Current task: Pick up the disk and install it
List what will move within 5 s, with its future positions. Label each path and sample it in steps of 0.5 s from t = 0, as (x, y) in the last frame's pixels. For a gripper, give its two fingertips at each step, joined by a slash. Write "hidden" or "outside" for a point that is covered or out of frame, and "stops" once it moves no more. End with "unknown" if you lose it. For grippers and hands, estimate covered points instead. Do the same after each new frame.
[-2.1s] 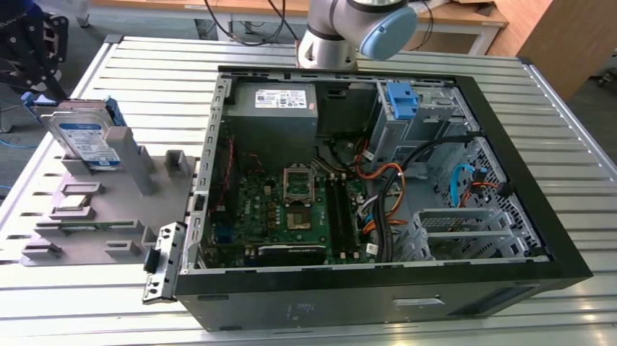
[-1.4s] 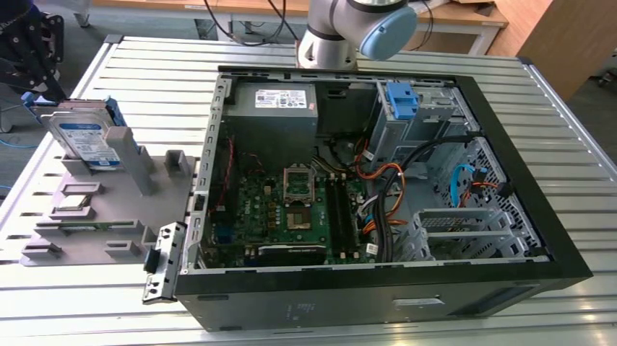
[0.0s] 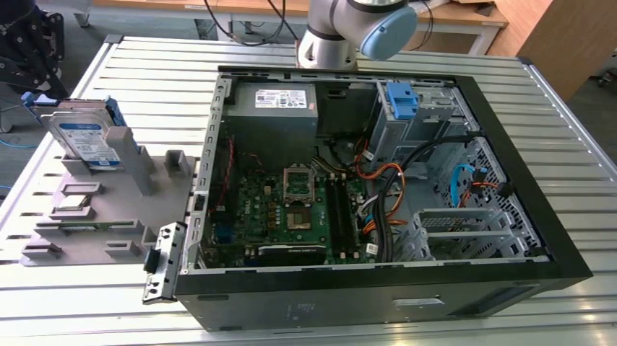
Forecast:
gripper: (62, 103)/(61, 103) (62, 103)/(62, 104) (62, 104)/(62, 104) (65, 104)/(65, 105) (66, 105)/(65, 105) (66, 105)/(66, 105) (66, 105)/(66, 105) (66, 105)/(66, 105) (67, 103)/(65, 106) (70, 98)/(61, 111) (72, 93)/(58, 115)

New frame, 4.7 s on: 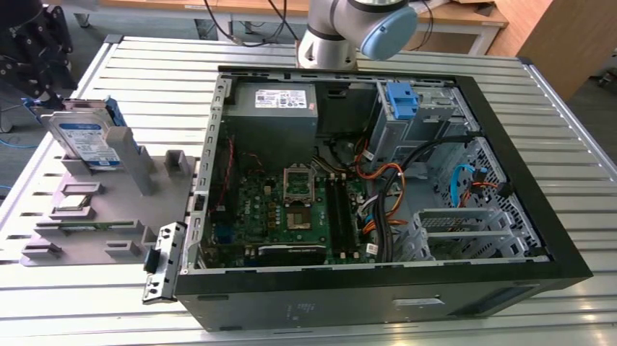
gripper: (71, 95)/(60, 113) (73, 91)/(56, 116) (74, 92)/(58, 117) (76, 95)/(61, 120) (80, 99)/(65, 124) (83, 102)/(68, 127) stops

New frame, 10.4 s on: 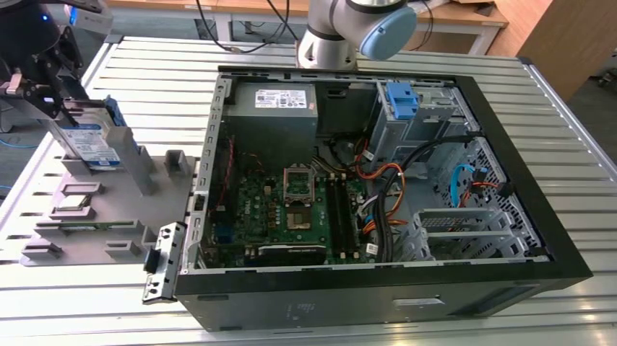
hard disk in blue caddy: (85, 135) (85, 135) (85, 135) (86, 135) (86, 134) (84, 132) (83, 130) (82, 127) (81, 126) stops
gripper: (83, 106)/(71, 131) (83, 107)/(72, 130) (81, 113)/(75, 126) (81, 113)/(75, 126) (81, 113)/(75, 126) (81, 114)/(75, 126) (79, 110)/(73, 123) (76, 106)/(69, 119) stops

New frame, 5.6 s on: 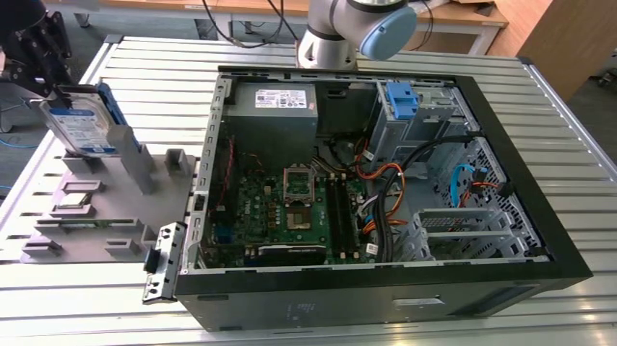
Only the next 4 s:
hard disk in blue caddy: (78, 121) (77, 120) (77, 119) (76, 119) (75, 115) (72, 109) (67, 100) (62, 90) (56, 81)
gripper: (71, 99)/(65, 112) (70, 96)/(63, 110) (70, 97)/(63, 109) (70, 97)/(63, 109) (67, 93)/(61, 106) (62, 85)/(55, 98) (56, 76)/(49, 89) (49, 65)/(41, 78) (41, 53)/(33, 66)

